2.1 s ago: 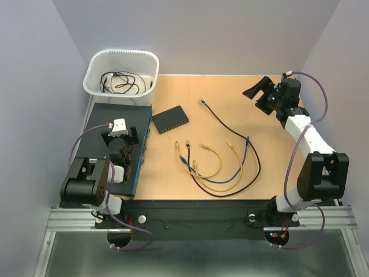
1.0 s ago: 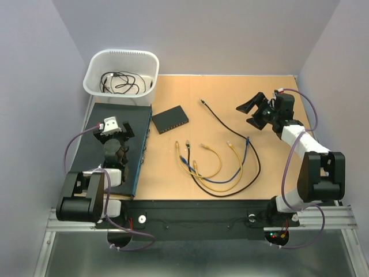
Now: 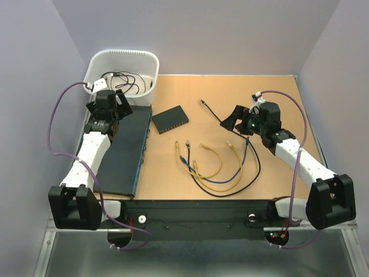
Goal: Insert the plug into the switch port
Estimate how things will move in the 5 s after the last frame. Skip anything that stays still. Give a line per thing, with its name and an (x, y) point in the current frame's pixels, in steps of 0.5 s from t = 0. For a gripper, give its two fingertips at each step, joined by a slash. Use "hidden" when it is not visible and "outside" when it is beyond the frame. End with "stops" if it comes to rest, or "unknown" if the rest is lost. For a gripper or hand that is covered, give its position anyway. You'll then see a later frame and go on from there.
yellow ethernet cable: (199, 163) (199, 163) (199, 163) (200, 163) (200, 162) (201, 160) (202, 159) (201, 151) stops
robot's left gripper: (107, 115)/(125, 107) (106, 135)/(123, 126) (116, 136)/(133, 129) (131, 128)/(150, 126) (127, 123)/(147, 121) (126, 123)/(145, 120) (144, 125)/(160, 125) (172, 127)/(179, 127) (178, 128)/(186, 127) (177, 126)/(183, 125) (182, 124)/(183, 124)
robot's right gripper: (220, 124)/(233, 127) (215, 115)/(229, 118) (210, 128)/(225, 128) (186, 143)/(197, 139) (177, 157)/(187, 154) (175, 151)/(179, 150) (182, 151)/(182, 151) (182, 139)/(182, 139) stops

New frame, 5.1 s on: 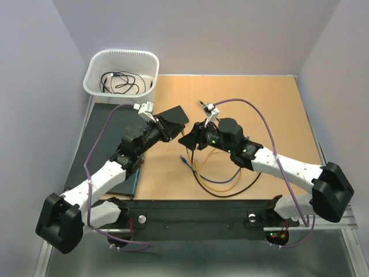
yellow ethernet cable: (204, 151) (212, 158) (212, 167) (207, 174) (207, 175) (207, 173) (207, 173) (207, 174) (209, 173) (214, 174) (224, 178)
robot's left gripper: (182, 125)/(184, 124) (189, 124)/(190, 125) (193, 137)/(192, 138) (188, 137)/(188, 139) (187, 137)/(187, 138) (186, 136)/(186, 138) (187, 135)/(187, 137) (188, 136)/(188, 137) (188, 133)/(188, 136) (173, 121)/(184, 127) (169, 108)/(183, 106)
robot's right gripper: (178, 141)/(184, 137) (185, 150)/(189, 138) (191, 146)/(193, 138) (189, 145)/(190, 139) (186, 147)/(187, 142) (186, 149)/(186, 143) (185, 148)/(184, 144) (185, 146)/(184, 144) (185, 144)/(185, 142) (196, 140)/(197, 139) (208, 148)/(209, 147)

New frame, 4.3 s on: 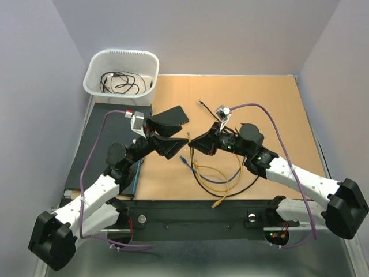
small black network switch: (170, 119) (170, 119) (170, 118) (172, 122) (175, 129) (176, 130) stops
yellow ethernet cable: (210, 173) (219, 176) (229, 180) (234, 182) (231, 183) (221, 180) (212, 175) (213, 171) (205, 170) stops
yellow ethernet cable: (222, 173) (222, 173) (222, 173) (222, 173) (222, 173) (222, 173) (223, 170) (228, 163) stops
robot's left gripper: (181, 126)/(188, 138) (170, 109)/(185, 107) (158, 111)/(171, 109) (158, 112)/(171, 109) (163, 132)/(175, 128) (164, 132)/(176, 129) stops
robot's right gripper: (188, 142)/(189, 141) (204, 144)/(205, 144) (211, 150)/(213, 150) (211, 151)/(213, 151) (210, 156)/(212, 155) (197, 159)/(199, 158) (190, 152)/(191, 151) (201, 140)/(202, 140) (185, 147)/(186, 146) (186, 150)/(188, 149) (185, 151)/(186, 150)

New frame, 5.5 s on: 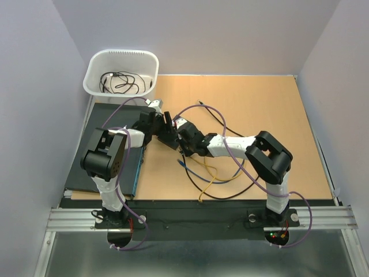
robot's right gripper: (184, 150)/(185, 149) (186, 149)/(187, 148) (186, 148)/(187, 148) (188, 149)/(189, 148) (185, 148)/(186, 147) (186, 147)/(187, 146) (187, 145)/(189, 144) (188, 145)/(189, 144) (187, 146)/(188, 144) (180, 142)/(181, 141) (176, 130)/(181, 125)

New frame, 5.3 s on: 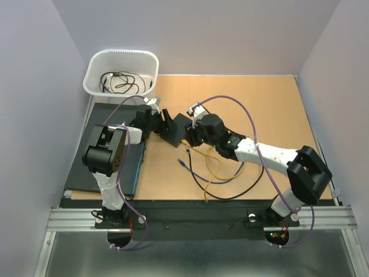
black ethernet cable: (226, 159) (227, 159) (226, 159) (225, 158) (223, 154) (219, 150) (217, 147) stops
robot's left gripper: (166, 127)/(176, 125) (158, 130)/(168, 128) (156, 130)/(166, 127) (154, 132)/(165, 130) (162, 123)/(170, 126) (174, 128)/(179, 135) (176, 131)/(180, 135) (178, 134)/(179, 135) (173, 128)/(174, 127) (171, 133)/(172, 133) (171, 133)/(172, 133)
robot's right gripper: (183, 138)/(188, 134) (186, 161)/(190, 158) (187, 156)/(191, 154) (186, 157)/(186, 157) (181, 153)/(181, 153) (183, 143)/(183, 143) (181, 146)/(181, 146) (181, 147)/(182, 145) (177, 137)/(186, 129) (175, 143)/(181, 138) (174, 139)/(179, 135)

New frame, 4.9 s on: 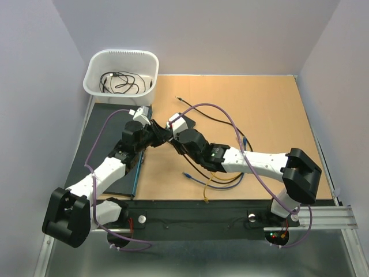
black ethernet cable: (216, 146) (216, 146) (216, 146) (216, 146) (216, 146) (216, 146) (216, 146) (216, 147) (223, 146) (222, 143) (221, 139)
blue ethernet cable: (222, 173) (222, 173) (222, 173) (222, 173) (222, 173) (222, 173) (222, 173) (223, 172) (240, 171) (243, 171) (240, 170)
robot's left gripper: (171, 133)/(172, 133) (170, 134)/(171, 133) (170, 133)/(171, 132) (169, 133)/(171, 132) (169, 133)/(171, 132) (169, 133)/(171, 133) (169, 133)/(171, 133) (167, 133)/(172, 132) (163, 120)/(171, 118) (170, 122)/(177, 121) (172, 121)/(179, 120)
robot's right gripper: (174, 139)/(179, 135) (172, 140)/(178, 136) (172, 144)/(177, 141) (169, 140)/(176, 135) (171, 140)/(174, 138) (171, 140)/(175, 137) (171, 141)/(173, 139) (176, 142)/(178, 141) (203, 134)/(206, 133) (193, 142)/(195, 141) (185, 140)/(187, 139)

